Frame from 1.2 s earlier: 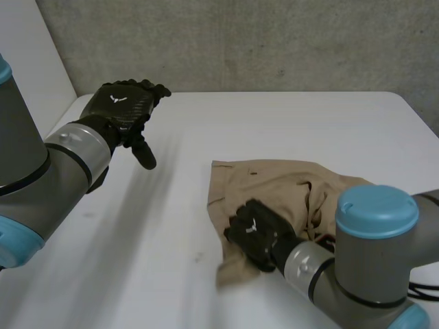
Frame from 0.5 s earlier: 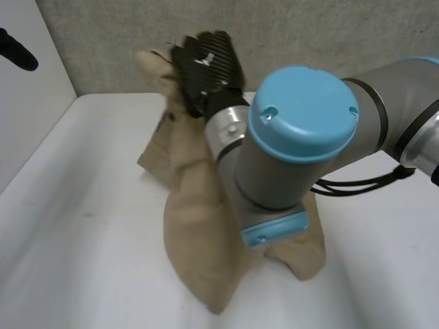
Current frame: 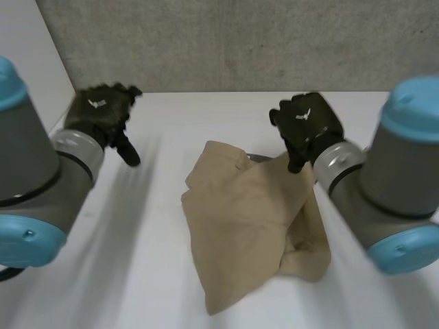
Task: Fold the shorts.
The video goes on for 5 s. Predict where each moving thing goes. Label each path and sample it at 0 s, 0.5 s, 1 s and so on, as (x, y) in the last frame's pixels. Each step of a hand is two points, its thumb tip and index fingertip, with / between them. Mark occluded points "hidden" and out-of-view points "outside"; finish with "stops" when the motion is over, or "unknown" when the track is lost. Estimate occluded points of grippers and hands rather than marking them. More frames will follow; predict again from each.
tan shorts: (253, 221) (255, 217) (255, 202) (278, 104) (306, 99) (300, 126) (288, 149) (263, 180) (225, 125) (212, 64) (213, 167)
left robot hand: (136, 162)/(139, 92) (188, 206)/(197, 157) (195, 186)/(203, 161) outside (170, 143)/(171, 76) (165, 133)/(167, 82) (159, 122)/(161, 89) (154, 135)/(159, 114) (152, 164)/(160, 145) outside (157, 213)/(166, 189)
right robot hand: (294, 170)/(274, 121) (315, 164)/(281, 133) (333, 146)/(313, 124) outside (308, 27)/(296, 8) (310, 46)/(297, 26) (313, 69)/(298, 49) (310, 121)/(295, 102) (303, 178)/(289, 161) outside (289, 203)/(277, 189)

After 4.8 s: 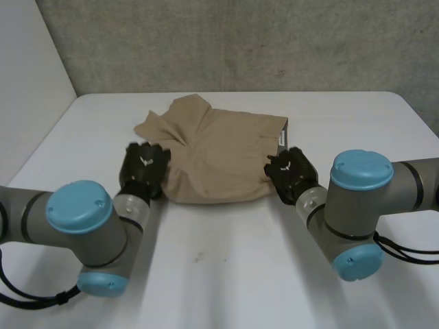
tan shorts: (215, 151) (211, 192) (213, 193) (214, 197) (214, 208) (213, 219) (212, 227) (211, 221) (209, 227) (207, 231) (214, 224)
left robot hand: (163, 184)/(168, 158) (148, 255)/(163, 234) (137, 251)/(147, 228) (128, 253)/(135, 230) (127, 275)/(137, 251) (125, 298)/(138, 272) (127, 288)/(142, 258) (139, 177)/(156, 138) (152, 178)/(167, 157) (131, 197)/(144, 180) (127, 204)/(141, 155)
right robot hand: (279, 185)/(268, 171) (303, 229)/(291, 215) (305, 229)/(294, 214) (298, 236)/(285, 219) (304, 240)/(289, 224) (309, 245)/(294, 229) (314, 249)/(298, 234) (316, 250)/(301, 236) (316, 251)/(301, 236) (316, 251)/(301, 236) (313, 224)/(298, 210)

